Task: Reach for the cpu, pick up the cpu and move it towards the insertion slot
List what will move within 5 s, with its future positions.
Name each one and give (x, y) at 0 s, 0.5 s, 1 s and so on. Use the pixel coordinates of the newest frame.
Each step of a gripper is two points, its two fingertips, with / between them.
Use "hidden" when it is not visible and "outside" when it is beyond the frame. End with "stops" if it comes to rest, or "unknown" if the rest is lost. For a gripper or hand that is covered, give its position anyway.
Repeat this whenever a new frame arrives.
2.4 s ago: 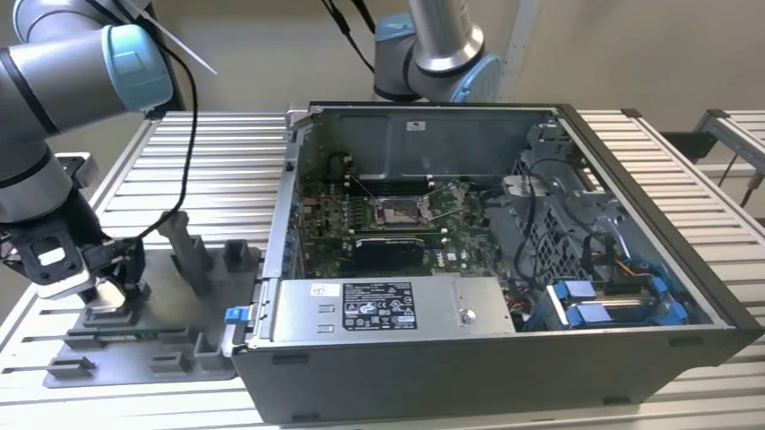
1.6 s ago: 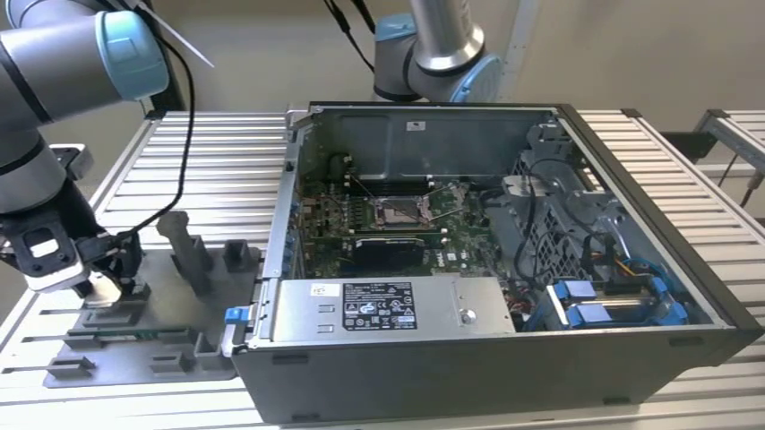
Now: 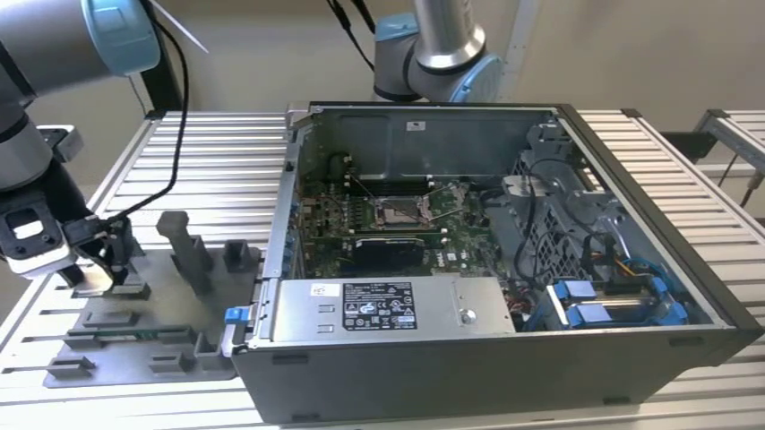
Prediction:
silver square CPU: (92, 282) (88, 278) (87, 275) (84, 271) (81, 268) (79, 266) (76, 262) (73, 257) (69, 252) (65, 247) (60, 242)
black two-finger gripper: (75, 284)/(118, 282) (72, 279)/(116, 278) (70, 277)/(115, 275) (67, 274)/(112, 272) (65, 270)/(110, 269) (63, 267)/(108, 265) (59, 262)/(105, 261) (55, 258)/(102, 257) (50, 253)/(98, 252) (46, 249)/(95, 247) (41, 243)/(91, 242)

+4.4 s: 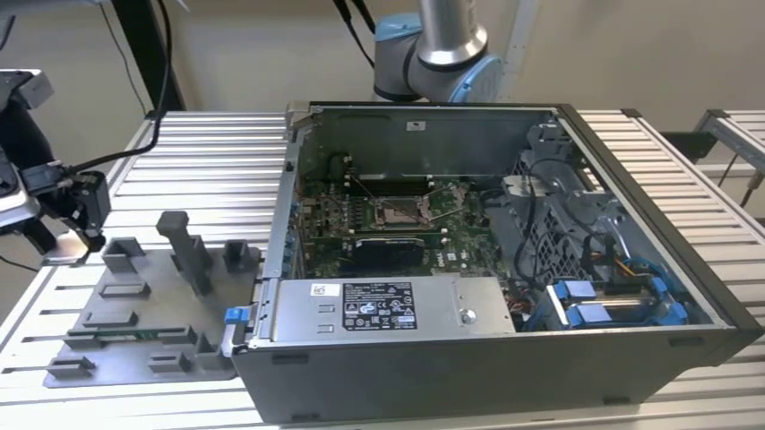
silver square CPU: (66, 248) (61, 243) (56, 238) (52, 233) (47, 226) (42, 220) (37, 215) (32, 207) (24, 196) (16, 185) (9, 176)
black two-finger gripper: (47, 250)/(96, 248) (42, 244)/(92, 243) (37, 238)/(88, 237) (32, 233)/(84, 232) (26, 226)/(79, 226) (21, 220)/(74, 220) (16, 214)/(71, 214) (12, 206)/(66, 206) (7, 195)/(59, 196) (3, 184)/(52, 185) (0, 175)/(46, 176)

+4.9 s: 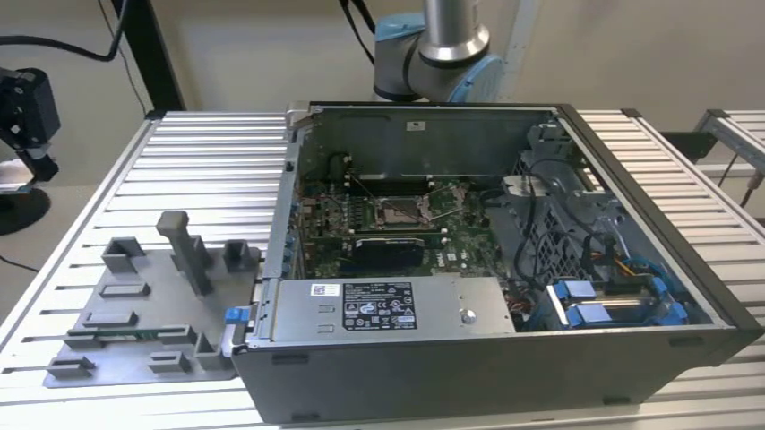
silver square CPU: (10, 177) (8, 174) (6, 171) (5, 168) (6, 166) (20, 166) (34, 166) (47, 166) (67, 166) (90, 165) (109, 165)
black two-finger gripper: (0, 176)/(47, 177) (0, 173)/(45, 174) (0, 170)/(43, 172) (0, 167)/(42, 169) (2, 165)/(43, 167) (10, 165)/(57, 167) (18, 165)/(70, 166) (25, 165)/(83, 166) (43, 165)/(102, 166) (67, 165)/(125, 165) (86, 165)/(142, 165)

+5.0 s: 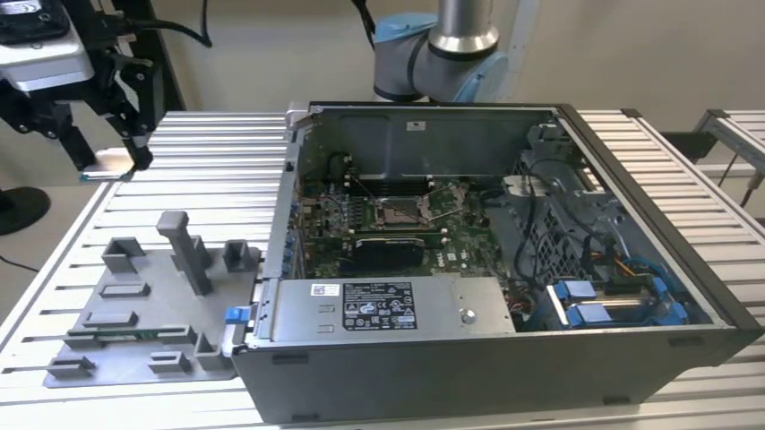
silver square CPU: (109, 165) (134, 164) (157, 163) (178, 162) (195, 162) (214, 161) (236, 160) (253, 160) (268, 159) (284, 159) (299, 159)
black two-finger gripper: (86, 165)/(142, 165) (112, 165)/(167, 165) (134, 165)/(189, 165) (154, 165)/(208, 165) (171, 165)/(225, 165) (190, 165)/(243, 165) (210, 164)/(264, 164) (226, 164)/(280, 164) (242, 164)/(296, 164) (257, 164)/(311, 164) (273, 164)/(327, 164)

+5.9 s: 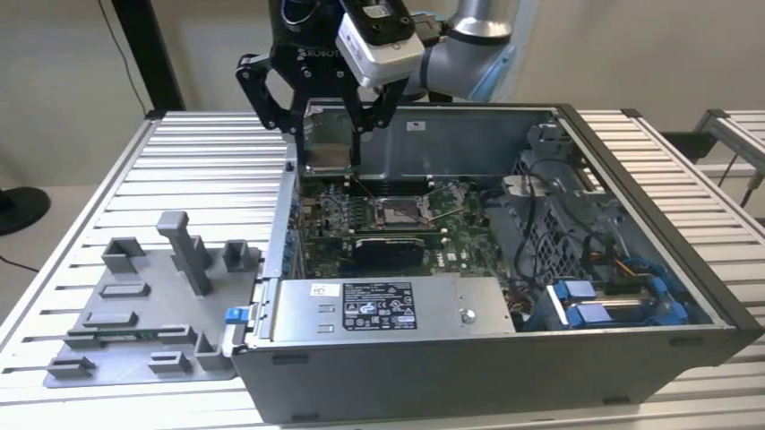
silver square CPU: (327, 159) (339, 159) (350, 159) (362, 159) (363, 159) (366, 159) (374, 158) (384, 157) (396, 156) stops
black two-finger gripper: (301, 164)/(355, 164) (313, 164)/(366, 164) (324, 164)/(377, 164) (336, 164)/(388, 164) (337, 164)/(389, 164) (340, 163)/(393, 163) (348, 163)/(401, 163) (357, 162)/(410, 162) (369, 162)/(421, 162) stops

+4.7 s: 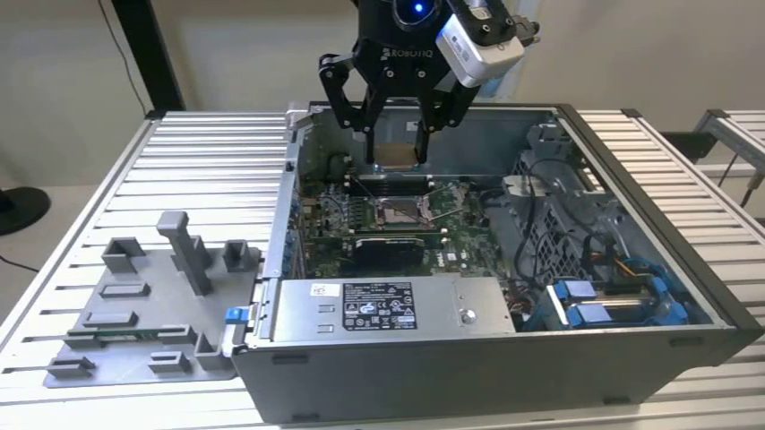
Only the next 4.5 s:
silver square CPU: (396, 156) (396, 156) (399, 156) (408, 156) (418, 156) (430, 156) (441, 155) (449, 155) (454, 155) (455, 155)
black two-finger gripper: (369, 162)/(421, 162) (370, 162)/(422, 162) (373, 162)/(425, 162) (382, 162)/(432, 162) (392, 162)/(442, 162) (403, 162)/(453, 162) (415, 161)/(464, 161) (423, 161)/(473, 161) (428, 161)/(478, 161) (429, 161)/(479, 161)

